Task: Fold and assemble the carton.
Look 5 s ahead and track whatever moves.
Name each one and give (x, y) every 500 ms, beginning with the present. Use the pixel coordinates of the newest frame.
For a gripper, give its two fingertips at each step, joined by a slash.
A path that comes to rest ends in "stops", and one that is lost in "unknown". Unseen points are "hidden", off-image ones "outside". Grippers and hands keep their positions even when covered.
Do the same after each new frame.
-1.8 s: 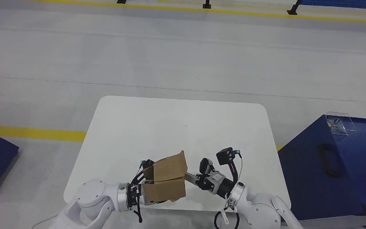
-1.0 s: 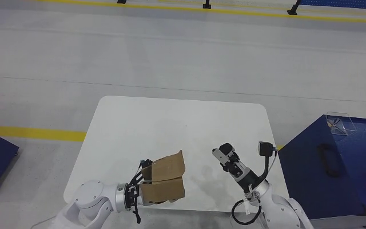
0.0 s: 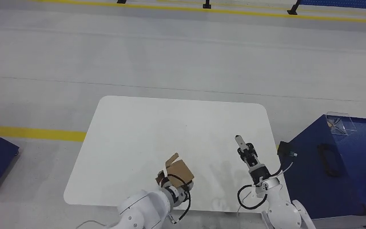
robot's left gripper: (188, 182)/(188, 182) (178, 183)/(177, 182) (193, 191)/(176, 174) (193, 197)/(181, 157) (196, 203)/(186, 162) (166, 199)/(177, 166) (149, 203)/(168, 175) (149, 200)/(167, 172) (154, 195)/(171, 166) (157, 189)/(172, 160) (159, 166)/(163, 143)
robot's right gripper: (237, 136)/(242, 146) (238, 139)/(243, 149) (240, 138)/(245, 149) (237, 138)/(243, 148) (235, 138)/(241, 149) (195, 148)/(218, 148) (174, 162)/(202, 153) (171, 168)/(199, 157) (171, 163)/(199, 153) (175, 152)/(203, 149) (180, 153)/(209, 148)

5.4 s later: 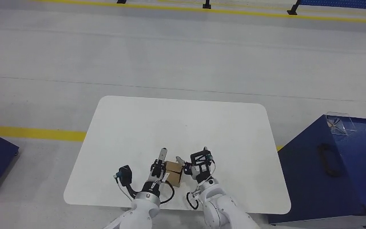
brown cardboard carton: (171, 173) (170, 173) (170, 173) (169, 172) (167, 170) (167, 170) (167, 171) (166, 170) (168, 168) (169, 167) (172, 165)
robot's left gripper: (160, 172)/(165, 148) (157, 181)/(148, 163) (156, 182)/(150, 163) (154, 179)/(144, 159) (151, 174)/(138, 155) (148, 165)/(130, 150) (152, 177)/(137, 157) (154, 172)/(138, 152) (152, 162)/(132, 145) (154, 161)/(135, 144) (162, 175)/(150, 154)
robot's right gripper: (175, 158)/(205, 149) (173, 167)/(202, 156) (172, 168)/(200, 157) (171, 168)/(199, 156) (170, 168)/(199, 155) (170, 167)/(198, 155) (171, 166)/(199, 153) (169, 167)/(197, 154) (168, 168)/(196, 155) (170, 166)/(199, 153) (185, 157)/(215, 148)

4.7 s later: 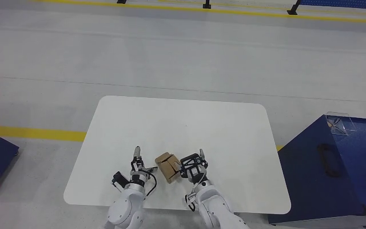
brown cardboard carton: (169, 167) (174, 164) (179, 159) (179, 159) (179, 159) (179, 159) (179, 159) (180, 159) (180, 158) (183, 158) (186, 159)
robot's left gripper: (153, 165)/(136, 146) (168, 172)/(158, 151) (185, 166)/(182, 145) (167, 167)/(157, 150) (165, 165)/(154, 154) (170, 170)/(163, 164) (169, 168)/(163, 159) (168, 168)/(161, 157) (164, 161)/(151, 152) (167, 151)/(149, 149) (174, 151)/(159, 147)
robot's right gripper: (173, 163)/(202, 151) (186, 156)/(217, 148) (189, 157)/(219, 149) (189, 151)/(219, 143) (186, 153)/(216, 144) (183, 154)/(212, 145) (183, 155)/(212, 146) (184, 155)/(213, 147) (184, 156)/(213, 147) (185, 157)/(214, 148) (202, 151)/(234, 146)

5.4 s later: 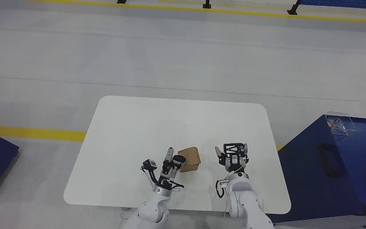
brown cardboard carton: (189, 159) (189, 159) (189, 159) (189, 159) (188, 159) (190, 159) (190, 159) (190, 159) (190, 159) (190, 159) (174, 162)
robot's left gripper: (181, 155)/(170, 148) (180, 155)/(167, 150) (170, 152)/(176, 138) (170, 160)/(181, 144) (173, 166)/(183, 148) (179, 166)/(186, 150) (179, 166)/(188, 151) (179, 167)/(188, 153) (177, 166)/(187, 150) (172, 154)/(186, 148) (164, 159)/(185, 174)
robot's right gripper: (214, 148)/(246, 147) (213, 148)/(245, 147) (215, 148)/(246, 149) (204, 148)/(235, 147) (195, 150)/(224, 148) (194, 150)/(223, 148) (195, 150)/(224, 148) (194, 151)/(224, 149) (196, 148)/(225, 147) (199, 145)/(227, 144) (176, 148)/(203, 138)

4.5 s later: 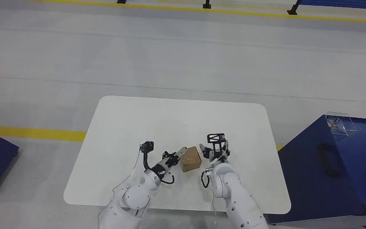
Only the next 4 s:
brown cardboard carton: (190, 159) (174, 162) (174, 161) (174, 163) (177, 164) (180, 165) (183, 166) (182, 164) (182, 163)
robot's left gripper: (172, 154)/(186, 148) (164, 159)/(185, 174) (160, 156)/(183, 171) (160, 152)/(179, 178) (167, 157)/(177, 169) (172, 158)/(181, 163) (168, 165)/(182, 164) (174, 154)/(196, 173) (189, 164)/(189, 164)
robot's right gripper: (199, 145)/(227, 144) (176, 148)/(203, 138) (180, 143)/(208, 137) (193, 139)/(222, 138) stops

